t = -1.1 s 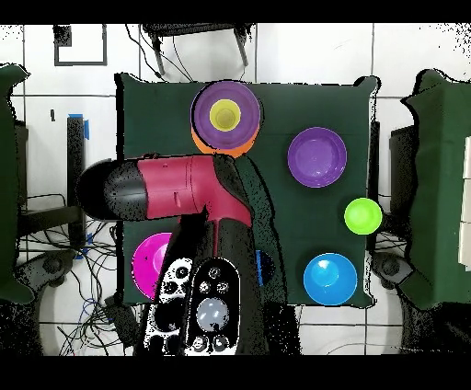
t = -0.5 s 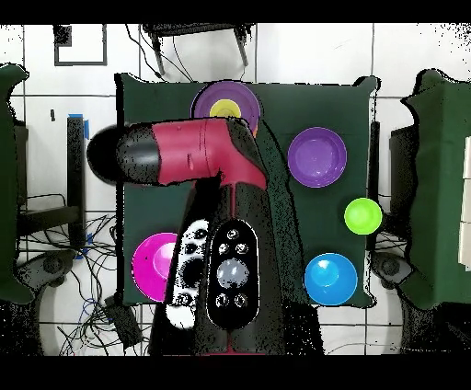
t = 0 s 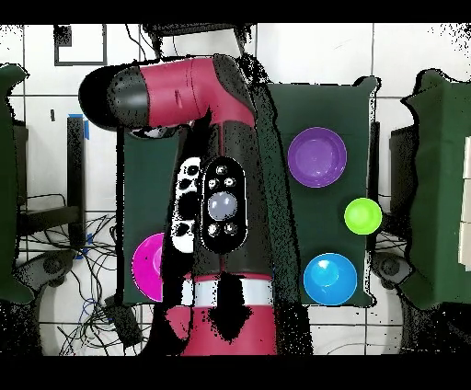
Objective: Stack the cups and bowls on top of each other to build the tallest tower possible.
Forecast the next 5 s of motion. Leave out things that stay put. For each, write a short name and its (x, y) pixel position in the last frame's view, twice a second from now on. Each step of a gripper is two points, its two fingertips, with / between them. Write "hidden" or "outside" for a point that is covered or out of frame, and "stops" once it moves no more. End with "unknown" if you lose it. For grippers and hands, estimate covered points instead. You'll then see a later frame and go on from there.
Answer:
gripper: (190, 107)/(190, 107) (199, 94)/(199, 94) (201, 91)/(201, 91) (200, 99)/(200, 99) (214, 118)/(214, 118) (224, 117)/(224, 117) (218, 114)/(218, 114) (213, 113)/(213, 113) (212, 111)/(212, 111) (211, 106)/(211, 106) (211, 105)/(211, 105)

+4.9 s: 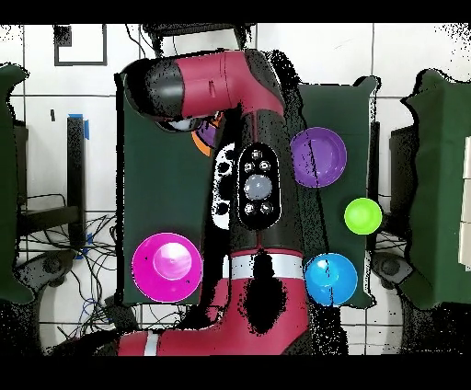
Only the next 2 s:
gripper: (211, 105)/(211, 105) (211, 105)/(211, 105) (203, 98)/(219, 104) (203, 94)/(219, 99) (204, 97)/(220, 103)

